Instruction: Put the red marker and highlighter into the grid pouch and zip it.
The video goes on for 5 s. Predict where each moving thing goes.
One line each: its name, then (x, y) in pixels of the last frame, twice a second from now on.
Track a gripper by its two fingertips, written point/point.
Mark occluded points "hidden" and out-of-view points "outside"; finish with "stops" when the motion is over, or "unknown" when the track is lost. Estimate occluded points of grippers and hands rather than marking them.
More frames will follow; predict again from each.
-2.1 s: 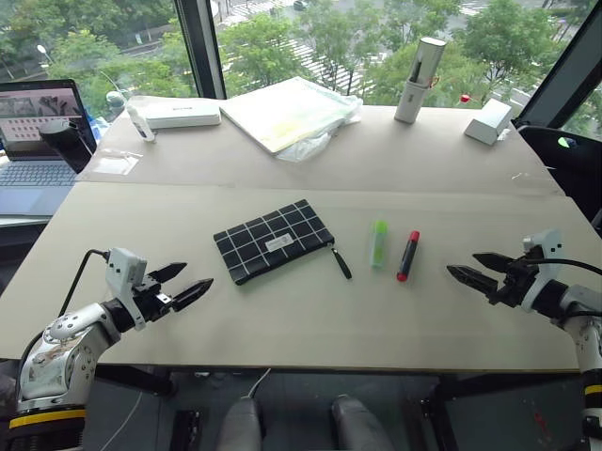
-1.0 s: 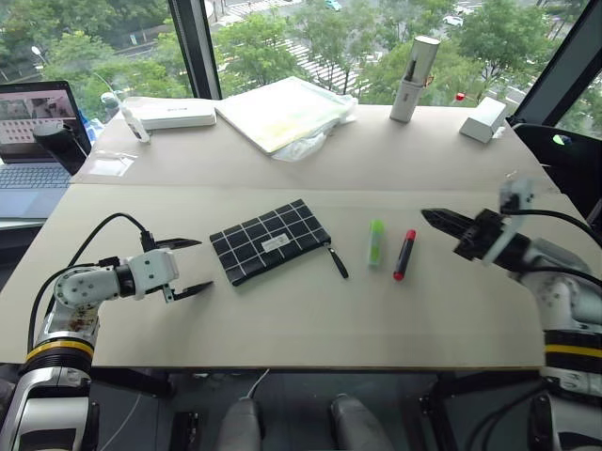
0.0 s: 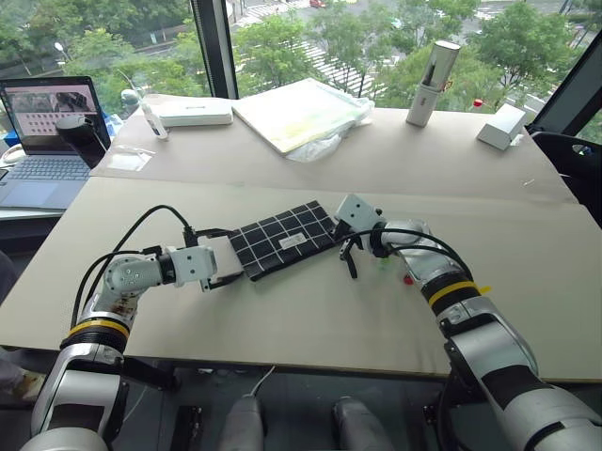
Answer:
black grid zipper pouch: (284, 241) (285, 239) (286, 237) (285, 235) (290, 231) (294, 223) (295, 220) (296, 217) (299, 219) (301, 220) (307, 220)
left gripper: (245, 272)/(235, 232) (267, 267)/(260, 240) (283, 261)/(279, 249) (289, 259)/(286, 252) (297, 253)/(293, 246) (299, 239)/(296, 233) (299, 235)/(296, 229) (299, 232)/(297, 227) (301, 234)/(298, 228) (302, 234)/(299, 228) (306, 232)/(303, 226)
right gripper: (329, 234)/(333, 228) (330, 234)/(334, 228) (331, 232)/(336, 226) (328, 223)/(341, 213) (354, 202)/(370, 194) (348, 228)/(364, 221) (340, 230)/(357, 224) (339, 226)/(343, 222) (308, 239)/(312, 235) (297, 257)/(302, 249) (371, 262)/(383, 249)

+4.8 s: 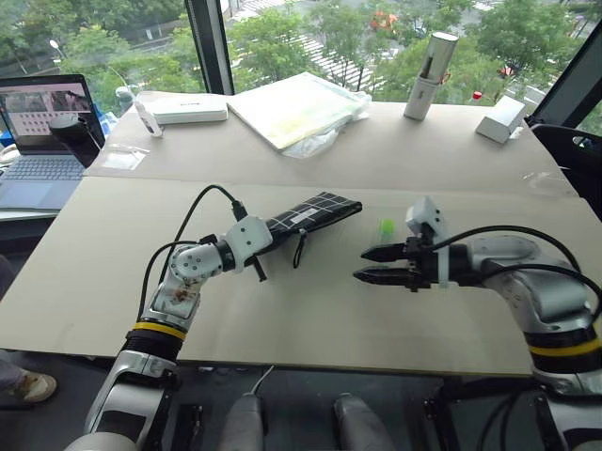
black grid zipper pouch: (304, 220) (313, 221) (316, 221) (319, 218) (318, 216) (316, 222) (319, 224) (322, 225) stops
red and black marker: hidden (416, 256) (416, 256) (417, 258) (417, 253) (396, 218) (385, 214) (382, 216) hidden hidden hidden
right gripper: (353, 273)/(360, 255) (407, 240)/(428, 239) (409, 242)/(421, 244) (399, 257)/(420, 257) (411, 258)/(421, 256) (397, 224)/(402, 216) (387, 219)/(390, 210) (382, 220)/(385, 211) (381, 217)/(388, 203) (379, 210)/(391, 188) (387, 203)/(406, 180)

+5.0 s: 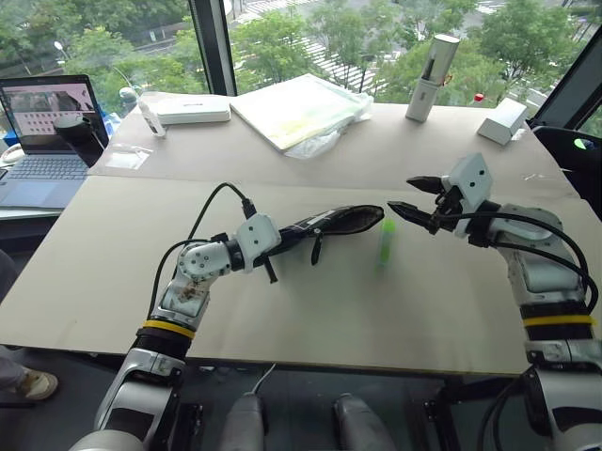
black grid zipper pouch: (325, 226) (327, 228) (327, 228) (328, 228) (328, 229) (330, 232) (331, 231) (330, 225) (333, 230) (335, 232) (338, 233)
green highlighter: (387, 243) (387, 243) (384, 246) (404, 236) (410, 224) (392, 232) (364, 230) hidden hidden hidden hidden
left gripper: (313, 231)/(310, 225) (316, 234)/(313, 228) (316, 235)/(313, 230) (316, 235)/(313, 229) (317, 235)/(314, 229) (319, 235)/(316, 229) (320, 234)/(317, 228) (320, 234)/(318, 229) (321, 235)/(318, 230) (323, 237)/(320, 232) (325, 239)/(322, 233)
right gripper: (387, 203)/(406, 180) (379, 235)/(400, 224) (369, 250)/(390, 243) (395, 242)/(410, 237) (412, 233)/(420, 222) (398, 241)/(402, 225) (352, 238)/(353, 222) (353, 227)/(358, 202) (368, 213)/(383, 186) (336, 240)/(352, 220) (314, 258)/(325, 250)

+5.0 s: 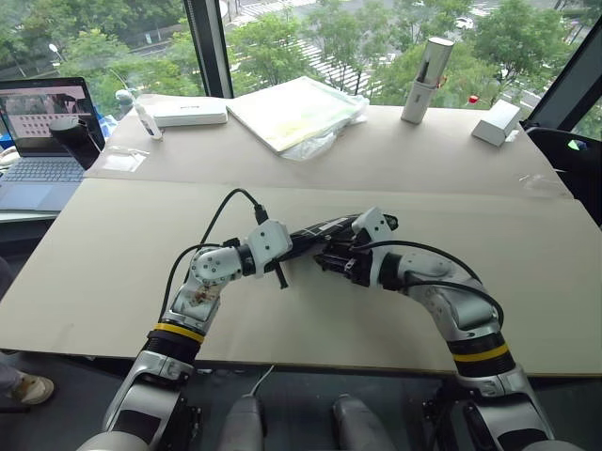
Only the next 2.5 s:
black grid zipper pouch: (338, 233) (339, 234) (340, 233) (340, 232) (351, 255) (344, 262)
left gripper: (325, 239)/(322, 233) (325, 239)/(322, 234) (325, 240)/(322, 234) (325, 240)/(322, 234) (333, 256)/(332, 249) (337, 286)/(330, 245)
right gripper: (314, 258)/(325, 250) (372, 249)/(377, 243) (403, 245)/(408, 239) (412, 258)/(427, 246) (444, 281)/(454, 265) (445, 286)/(457, 271)

